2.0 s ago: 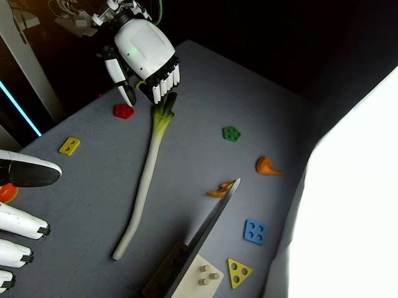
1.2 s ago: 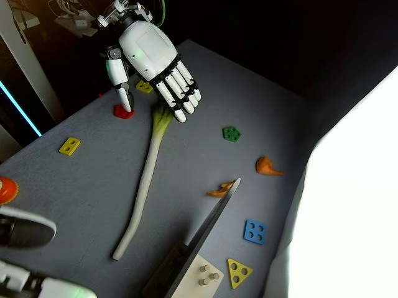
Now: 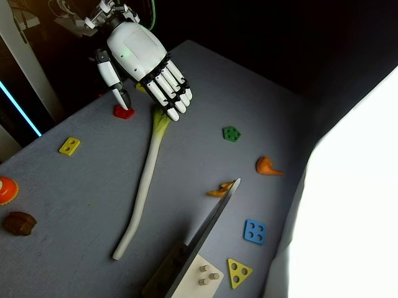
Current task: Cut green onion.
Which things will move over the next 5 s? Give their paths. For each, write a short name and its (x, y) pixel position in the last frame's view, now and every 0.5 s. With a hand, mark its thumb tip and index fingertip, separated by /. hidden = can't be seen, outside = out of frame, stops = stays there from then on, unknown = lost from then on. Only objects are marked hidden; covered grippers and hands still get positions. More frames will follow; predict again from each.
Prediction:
large kitchen knife: (190, 256) (190, 256) (190, 256) (190, 256) (190, 256) (190, 256) (189, 258) (188, 259) (189, 259) (168, 238) (132, 204)
right robot hand: (127, 109)/(177, 120) (128, 107)/(173, 122) (118, 112)/(164, 129) (117, 111)/(162, 126) (116, 110)/(159, 123) (114, 112)/(157, 124) (114, 114)/(158, 127) (115, 116)/(159, 128) (115, 119)/(159, 131) (116, 122)/(159, 133) (116, 125)/(158, 132)

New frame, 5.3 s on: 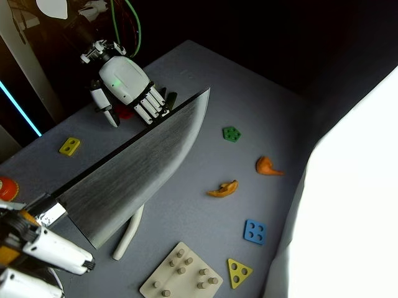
large kitchen knife: (110, 184) (111, 184) (116, 186) (124, 187) (125, 183) (118, 183) (109, 192) (100, 202) (90, 210) (90, 205) (98, 211)
left robot hand: (41, 208)/(92, 266) (34, 196)/(68, 260) (53, 197)/(91, 248) (62, 198)/(106, 245) (67, 197)/(110, 236) (62, 198)/(105, 236) (49, 209)/(90, 251) (34, 221)/(72, 268) (17, 232)/(52, 284) (14, 229)/(50, 284) (12, 228)/(49, 284)

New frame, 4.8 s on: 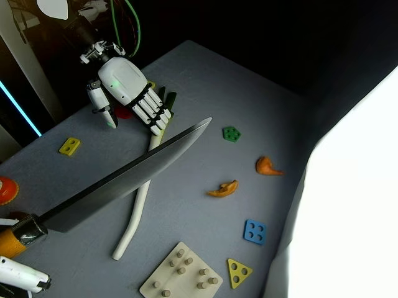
large kitchen knife: (90, 202) (109, 224) (129, 247) (152, 249) (170, 255) (179, 258) (180, 260) (179, 261) (177, 263) (175, 266) (174, 267)
right robot hand: (115, 128)/(159, 135) (116, 128)/(160, 135) (118, 129)/(160, 135) (114, 130)/(157, 138) (123, 130)/(167, 140) (129, 129)/(174, 142) (130, 127)/(178, 141) stops

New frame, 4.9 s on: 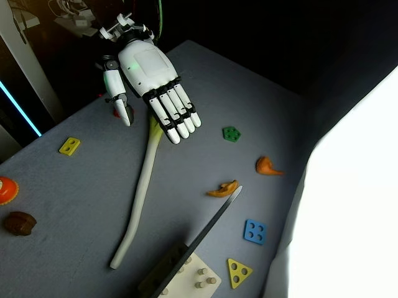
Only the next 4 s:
large kitchen knife: (174, 268) (174, 264) (165, 263) (169, 264) (170, 267) stops
right robot hand: (129, 126)/(178, 143) (130, 126)/(178, 143) (130, 126)/(178, 143) (130, 125)/(178, 143) (130, 125)/(178, 143) (129, 126)/(179, 143) (129, 126)/(180, 143) (127, 126)/(177, 143) (123, 122)/(159, 127)

